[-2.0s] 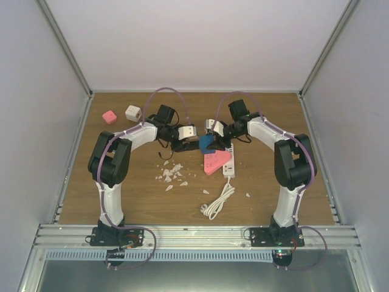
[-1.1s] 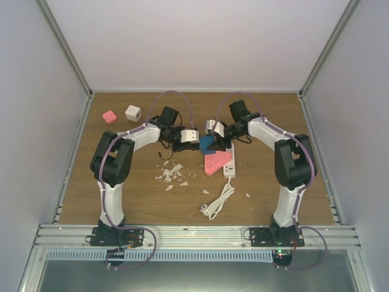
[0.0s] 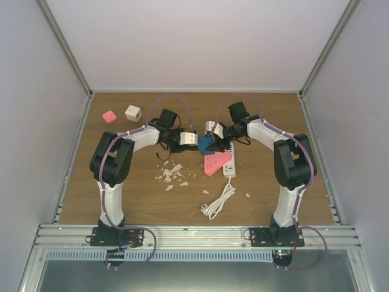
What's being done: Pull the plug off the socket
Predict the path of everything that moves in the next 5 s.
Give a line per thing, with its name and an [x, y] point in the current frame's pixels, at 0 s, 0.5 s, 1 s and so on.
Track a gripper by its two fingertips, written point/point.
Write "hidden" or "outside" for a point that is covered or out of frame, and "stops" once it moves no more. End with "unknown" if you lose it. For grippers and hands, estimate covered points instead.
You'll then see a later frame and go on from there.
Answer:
black power adapter with cable: [193, 147] [176, 137] [174, 130] [173, 123] [171, 117] [168, 116] stops
small green plug: [208, 134] [211, 134] [211, 134] [211, 134] [211, 134] [211, 134] [211, 134] [211, 134] [211, 134] [208, 135] [195, 138]
blue cube socket: [207, 145] [209, 146] [209, 146] [209, 146] [209, 146] [209, 146] [209, 146] [209, 146] [209, 146] [207, 147] [196, 150]
pink triangular socket: [216, 162] [219, 163] [219, 163] [219, 163] [219, 163] [219, 163] [219, 163] [219, 163] [219, 163] [217, 163] [208, 163]
white power strip with cord: [229, 161] [232, 161] [232, 161] [232, 161] [232, 161] [232, 161] [232, 161] [232, 161] [232, 161] [230, 161] [220, 159]
robot's left gripper: [191, 143]/[191, 149] [174, 135]/[175, 140] [171, 137]/[172, 142] [170, 133]/[172, 138] [168, 112]/[171, 116] [165, 116]/[167, 120] [162, 114]/[168, 126] [163, 107]/[171, 123] [168, 111]/[176, 125] [167, 115]/[176, 129] [172, 122]/[175, 139]
robot's right gripper: [207, 150]/[207, 138] [209, 150]/[209, 138] [209, 150]/[209, 138] [207, 152]/[207, 136] [205, 144]/[206, 126] [210, 140]/[213, 124] [214, 136]/[219, 122] [233, 140]/[242, 129] [243, 155]/[248, 150] [237, 150]/[242, 146] [221, 146]/[224, 141]

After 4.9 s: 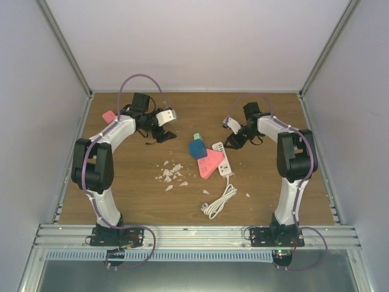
small green plug: [197, 137] [187, 141] [187, 141] [187, 142] [185, 147] [183, 151] stops
blue cube socket: [198, 149] [190, 153] [190, 153] [191, 153] [193, 154] stops
pink triangular socket: [209, 163] [204, 165] [204, 165] [205, 164] [206, 159] [208, 154] stops
white power strip with cord: [222, 159] [216, 159] [216, 159] [215, 158] [212, 151] [209, 144] stops
robot's left gripper: [171, 120]/[176, 137] [174, 124]/[173, 144] [174, 122]/[174, 142] [174, 121]/[175, 141] [174, 123]/[175, 143] [177, 133]/[175, 151] [180, 145]/[177, 162] [180, 147]/[179, 164] [182, 146]/[181, 161] [182, 148]/[182, 160] [183, 148]/[183, 157]
robot's right gripper: [225, 146]/[228, 141] [211, 140]/[216, 131] [219, 160]/[227, 144] [221, 179]/[229, 163] [226, 169]/[234, 155] [227, 148]/[233, 134] [231, 143]/[236, 125] [214, 156]/[215, 135] [204, 164]/[203, 142] [199, 165]/[197, 144] [197, 165]/[195, 147]

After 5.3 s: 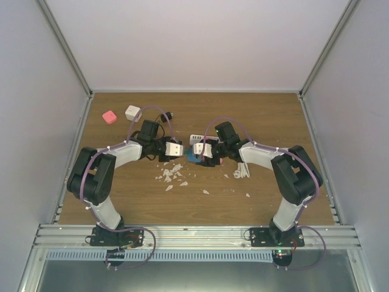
small green plug: [183, 152] [182, 152] [182, 153] [172, 149] [164, 147] [144, 137] [134, 137] [124, 137] [116, 137] [113, 137] [113, 137]
robot's left gripper: [183, 149]/[183, 156] [182, 149]/[182, 155] [181, 150]/[180, 155] [175, 149]/[175, 154] [161, 145]/[162, 151] [141, 136]/[144, 141] [118, 131]/[121, 133] [115, 136]/[118, 136] [110, 137]/[116, 136] [105, 137]/[112, 135] [95, 120]/[110, 124]
robot's right gripper: [197, 163]/[195, 149] [197, 164]/[196, 149] [197, 164]/[196, 149] [197, 163]/[196, 149] [198, 163]/[198, 149] [199, 167]/[199, 146] [198, 163]/[199, 141] [200, 160]/[202, 138] [202, 158]/[203, 136] [202, 158]/[203, 136] [212, 155]/[214, 133]

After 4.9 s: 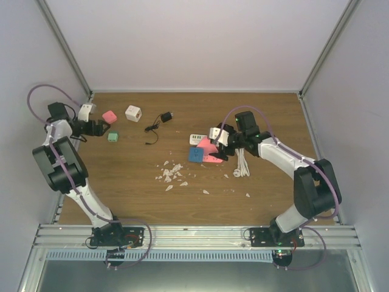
blue cube socket: [196, 155] [196, 155] [196, 155] [196, 155] [196, 155] [196, 155] [194, 156] [191, 158] [188, 160] [185, 160] [182, 160]
pink triangular socket: [209, 151] [209, 151] [209, 151] [209, 151] [209, 151] [209, 151] [207, 152] [205, 155] [201, 157] [198, 157] [195, 157]
white power strip with cord: [207, 141] [207, 141] [207, 141] [207, 141] [207, 141] [207, 141] [206, 142] [203, 144] [200, 146] [197, 147] [194, 147]
robot's left gripper: [95, 123]/[110, 126] [120, 106]/[135, 120] [160, 110]/[166, 132] [192, 144]/[189, 167] [196, 146]/[193, 166] [199, 148]/[195, 163] [196, 149]/[193, 163] [195, 150]/[191, 164] [190, 154]/[187, 167] [187, 155]/[184, 169] [182, 154]/[179, 168]
robot's right gripper: [210, 154]/[213, 132] [218, 158]/[221, 137] [220, 150]/[227, 128] [218, 162]/[221, 140] [216, 164]/[217, 142] [212, 158]/[212, 137] [206, 159]/[205, 144] [201, 159]/[200, 148] [196, 162]/[196, 150] [193, 164]/[193, 152] [189, 165]/[189, 153]

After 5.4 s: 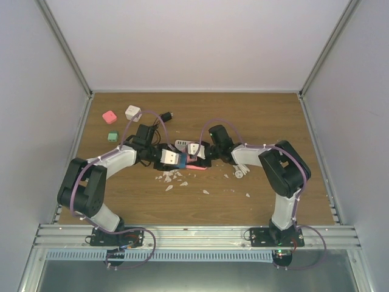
blue cube socket: [180, 160] [177, 159] [174, 159] [172, 160] [172, 161] [173, 161] [168, 157] [153, 149] [129, 142] [114, 153] hidden
pink triangular socket: [193, 157] [189, 155] [187, 155] [184, 154] [183, 153] [181, 152] stops
white power strip with cord: [192, 147] [188, 145] [185, 144] [183, 144] [182, 143] stops
robot's left gripper: [181, 154]/[179, 168] [177, 153]/[176, 167] [175, 152]/[174, 166] [173, 154]/[171, 168] [171, 150]/[170, 164] [175, 156]/[173, 170] [170, 153]/[168, 168] [154, 139]/[155, 154] [128, 134]/[130, 148] [113, 147]/[112, 160] [107, 148]/[106, 161]
robot's right gripper: [188, 164]/[187, 152] [185, 162]/[185, 151] [183, 161]/[183, 150] [181, 161]/[180, 151] [180, 160]/[179, 150] [179, 158]/[179, 148] [180, 159]/[180, 148] [183, 163]/[183, 150] [185, 161]/[185, 147] [187, 159]/[187, 144] [190, 158]/[192, 143]

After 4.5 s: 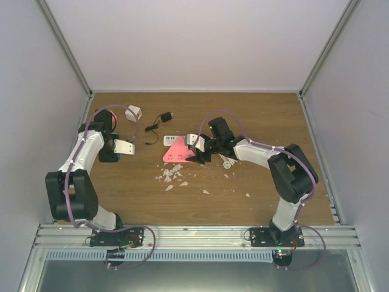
blue cube socket: [114, 153] hidden hidden [106, 157] [106, 157] [106, 157] [106, 157] [106, 157] hidden hidden hidden
robot's left gripper: [112, 147]/[112, 161] [107, 148]/[106, 161] [108, 149]/[106, 163] [110, 146]/[108, 165] [120, 135]/[121, 155] [135, 122]/[142, 141] [147, 117]/[156, 133] [156, 122]/[163, 133] [162, 137]/[166, 142] [171, 152]/[174, 153] [175, 156]/[178, 156]
robot's right gripper: [187, 159]/[187, 144] [191, 158]/[192, 143] [192, 158]/[194, 142] [196, 155]/[198, 140] [201, 146]/[203, 127] [199, 149]/[199, 131] [195, 149]/[194, 133] [193, 147]/[193, 136] [195, 150]/[194, 140] [197, 150]/[196, 140] [199, 151]/[199, 141]

